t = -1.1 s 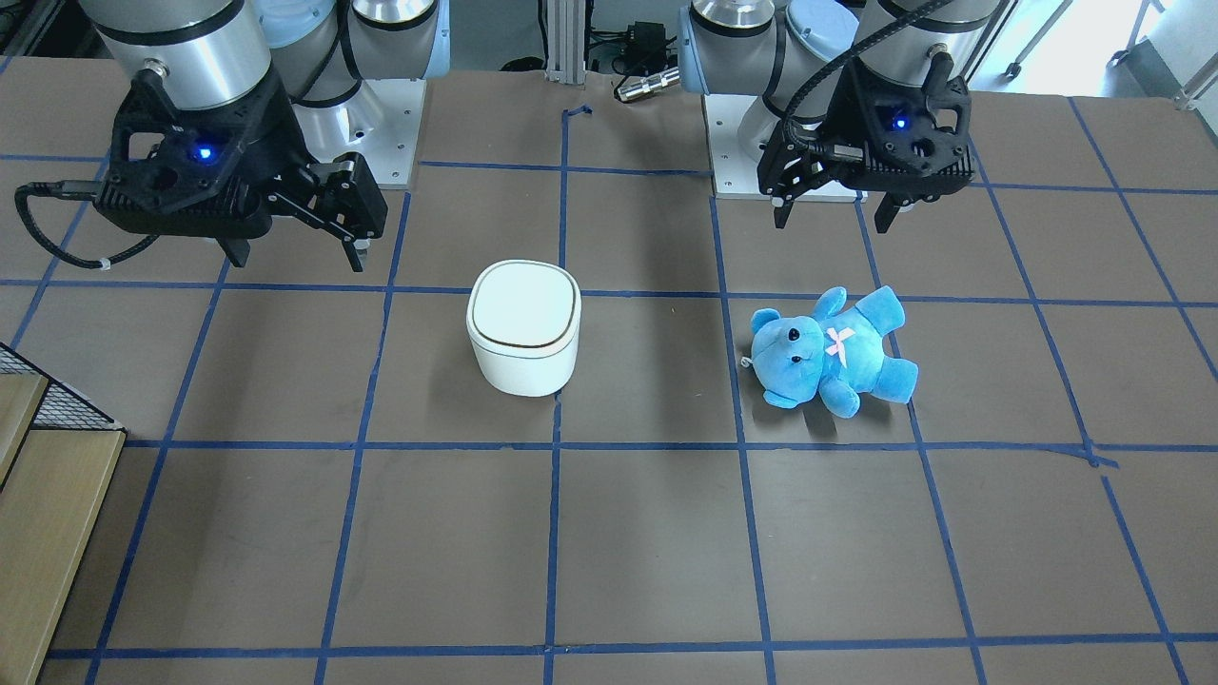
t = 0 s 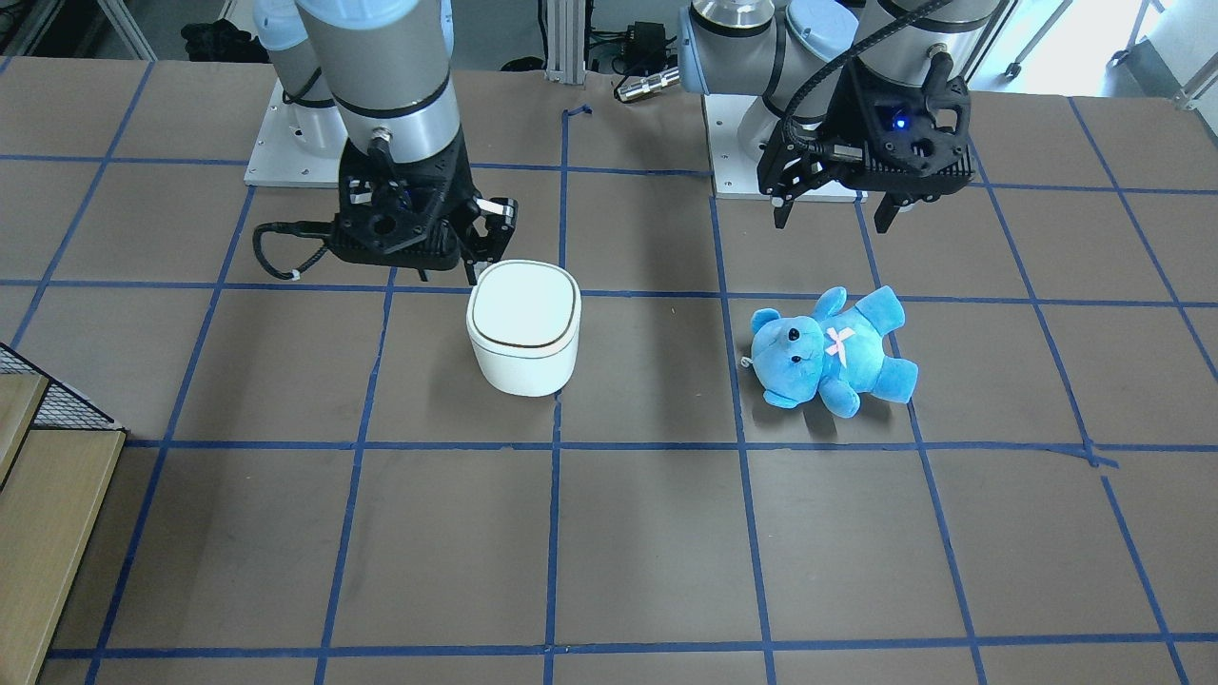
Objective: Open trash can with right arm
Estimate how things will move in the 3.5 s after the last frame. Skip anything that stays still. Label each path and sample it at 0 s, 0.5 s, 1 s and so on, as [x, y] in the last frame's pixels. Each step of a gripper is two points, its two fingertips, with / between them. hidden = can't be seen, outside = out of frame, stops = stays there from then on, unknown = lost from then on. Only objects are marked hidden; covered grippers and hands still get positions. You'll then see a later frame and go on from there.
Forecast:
robot's right gripper: [472, 276]/[420, 271] [510, 280]/[510, 280] [510, 288]/[510, 288] [510, 290]/[510, 290] [511, 294]/[511, 294] [498, 295]/[492, 295] [431, 274]/[355, 266] [351, 273]/[245, 267]

